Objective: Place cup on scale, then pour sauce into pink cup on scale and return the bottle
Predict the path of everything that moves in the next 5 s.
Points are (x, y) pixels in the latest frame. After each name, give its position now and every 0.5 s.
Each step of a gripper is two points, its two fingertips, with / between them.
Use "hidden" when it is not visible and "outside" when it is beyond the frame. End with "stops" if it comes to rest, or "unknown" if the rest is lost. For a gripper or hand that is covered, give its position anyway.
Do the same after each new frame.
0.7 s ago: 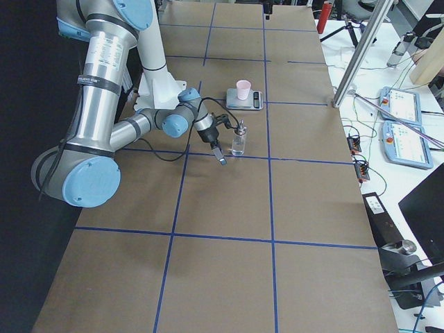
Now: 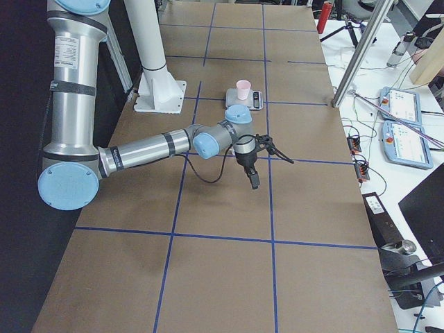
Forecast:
robot's right gripper: (247, 172)/(254, 187) (258, 181)/(264, 200) (264, 192)/(271, 214) (265, 194)/(271, 216) (268, 194)/(273, 217) (270, 194)/(275, 217) (271, 193)/(276, 216) (271, 190)/(277, 213) (271, 190)/(276, 213) (270, 189)/(275, 211) (268, 187)/(274, 209)

